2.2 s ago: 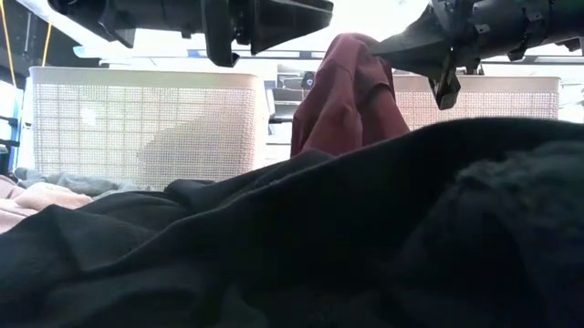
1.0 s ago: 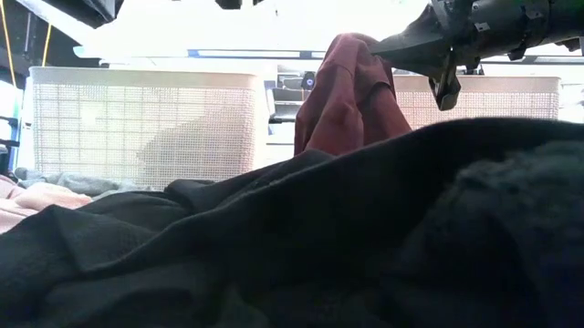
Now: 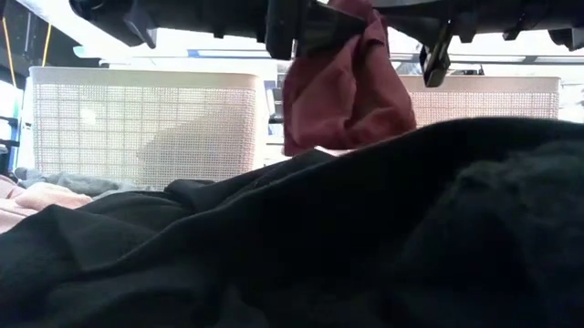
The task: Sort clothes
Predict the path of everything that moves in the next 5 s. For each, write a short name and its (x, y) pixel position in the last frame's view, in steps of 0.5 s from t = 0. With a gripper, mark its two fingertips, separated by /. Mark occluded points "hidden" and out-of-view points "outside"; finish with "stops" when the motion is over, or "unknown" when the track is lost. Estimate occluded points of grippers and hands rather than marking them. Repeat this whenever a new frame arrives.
dark red garment: (347, 86) (376, 86) (344, 54) (311, 23) (265, 3) (208, 25) (185, 59) hidden hidden hidden hidden
robot's left gripper: (349, 20)/(362, 30) (363, 37)/(368, 40) (364, 39)/(364, 39) outside outside outside (192, 72)/(192, 72) (190, 91)/(199, 93) (208, 138)/(213, 137) (211, 133)/(215, 131) (222, 23)/(222, 14)
robot's right gripper: (367, 12)/(367, 12) (368, 11)/(368, 11) (369, 4)/(366, 24) outside/(395, 9) (384, 63)/(388, 81) (368, 93)/(374, 108) (365, 94)/(371, 109) (362, 94)/(368, 108) (362, 94)/(368, 108) (366, 82)/(371, 96) outside/(435, 6)

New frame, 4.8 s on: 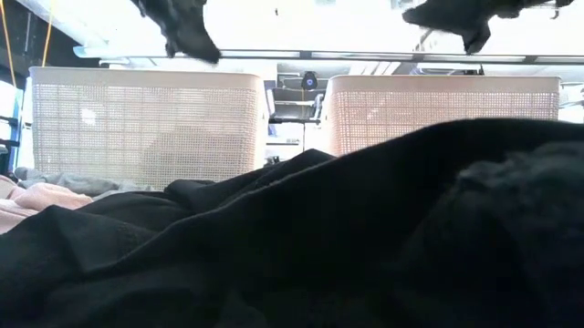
black sock with gray markings: hidden hidden hidden hidden hidden hidden (392, 81) (358, 89) (324, 91) (294, 68) (263, 44)
robot's left gripper: (217, 63)/(220, 58) outside outside outside outside outside outside (333, 7)/outside (336, 15)/(336, 14) outside outside
robot's right gripper: outside/(403, 15) outside/(533, 21) outside outside (495, 2)/(495, 3) outside outside outside outside outside outside

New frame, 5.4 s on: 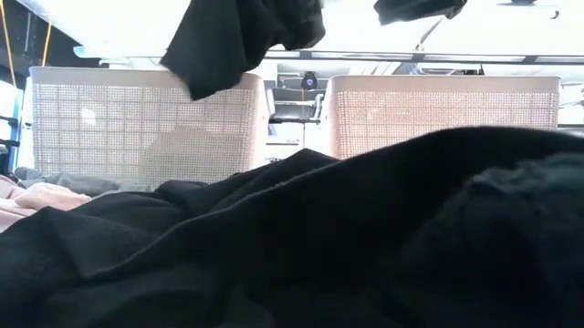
black sock with gray markings: (239, 26) (214, 43) (191, 57) (185, 73) (193, 91) hidden hidden hidden hidden hidden hidden
robot's left gripper: outside outside (207, 32)/(207, 32) (203, 64)/(203, 64) (210, 85)/(210, 85) (207, 156)/(207, 156) (211, 159)/(213, 157) (231, 75)/(233, 69) (246, 0)/outside (236, 13)/outside (235, 19)/outside
robot's right gripper: (377, 12)/(378, 23) (376, 15)/(377, 27) (376, 15)/(377, 27) (376, 15)/(378, 27) (377, 16)/(379, 29) (377, 17)/(379, 29) (377, 16)/(378, 28) (371, 23)/(374, 34) (413, 66)/(413, 77) (523, 136)/(521, 146) (554, 229)/(551, 236)

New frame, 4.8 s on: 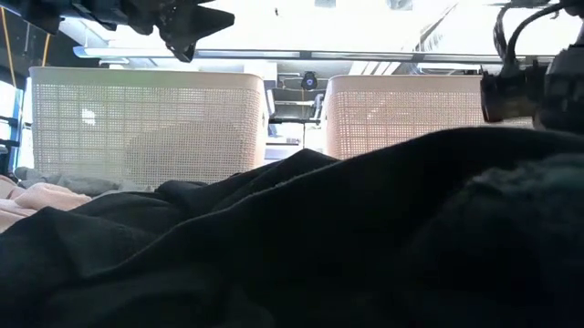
light gray sock: hidden hidden (414, 67) (433, 5) (393, 11) (410, 46) hidden hidden hidden hidden hidden
robot's left gripper: (234, 21)/outside (235, 20)/outside (234, 21)/outside (233, 26)/(221, 6) (233, 26)/(221, 6) (233, 29)/(222, 10) (234, 30)/(223, 11) (234, 30)/(223, 10) (234, 30)/(223, 10) (242, 18)/(234, 1) (240, 26)/(232, 10)
robot's right gripper: (554, 217)/(552, 225) (485, 175)/(485, 176) outside outside outside (392, 34)/(392, 34) (417, 86)/(420, 83) (387, 21)/(386, 28) (517, 59)/(506, 76) (549, 192)/(557, 191) (553, 227)/(554, 227)

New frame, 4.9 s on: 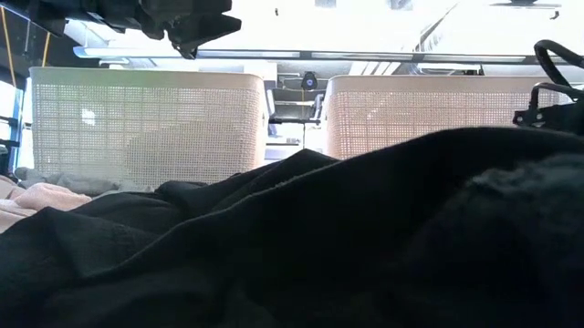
white sock: hidden hidden (422, 9) (412, 33) (402, 62) hidden hidden hidden hidden hidden hidden
robot's left gripper: (241, 25)/(232, 9) (238, 36)/(229, 21) (238, 35)/(230, 18) (238, 34)/(230, 18) (238, 36)/(229, 20) (238, 37)/(229, 20) (238, 37)/(229, 20) (238, 40)/(232, 23) (239, 41)/(232, 24) (207, 41)/(161, 24) (200, 240)/(174, 244)
robot's right gripper: (573, 235)/(579, 233) (445, 100)/(446, 100) outside outside (405, 26)/(409, 24) (416, 50)/(421, 46) (402, 13)/(405, 17) (408, 44)/(403, 57) (379, 63)/(360, 86) (383, 56)/(370, 75) (402, 83)/(393, 89)

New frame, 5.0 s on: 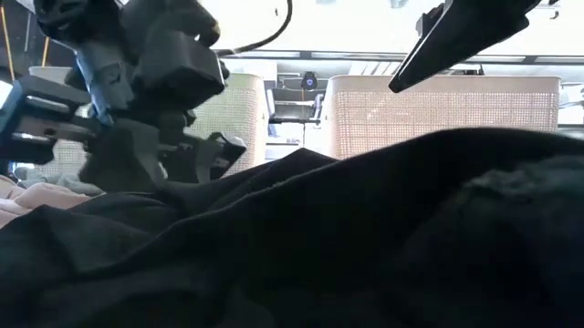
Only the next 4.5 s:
large black garment: (324, 241) (270, 213) (228, 174) (205, 120) (182, 66) hidden hidden hidden hidden hidden
maroon and pink sock: hidden hidden (365, 218) (365, 218) (365, 218) (365, 218) (365, 218) (361, 218) (354, 217) (349, 217)
blue sock: hidden hidden hidden hidden (254, 216) (254, 216) (254, 216) (250, 216) (245, 216) (242, 216)
robot's left gripper: (200, 240)/(174, 244) (198, 195)/(197, 195) outside outside (176, 7)/(176, 7) (147, 70)/(148, 72) (163, 43)/(169, 41) (218, 35)/(217, 28) (220, 16)/(209, 5) (248, 28)/(241, 20)
robot's right gripper: (402, 83)/(393, 89) (402, 75)/(393, 82) (382, 84)/(381, 95) (368, 100)/(373, 109) (369, 100)/(374, 109) (369, 100)/(374, 109) (368, 100)/(374, 110) (396, 146)/(394, 151) (364, 235)/(371, 228) (378, 221)/(378, 221)

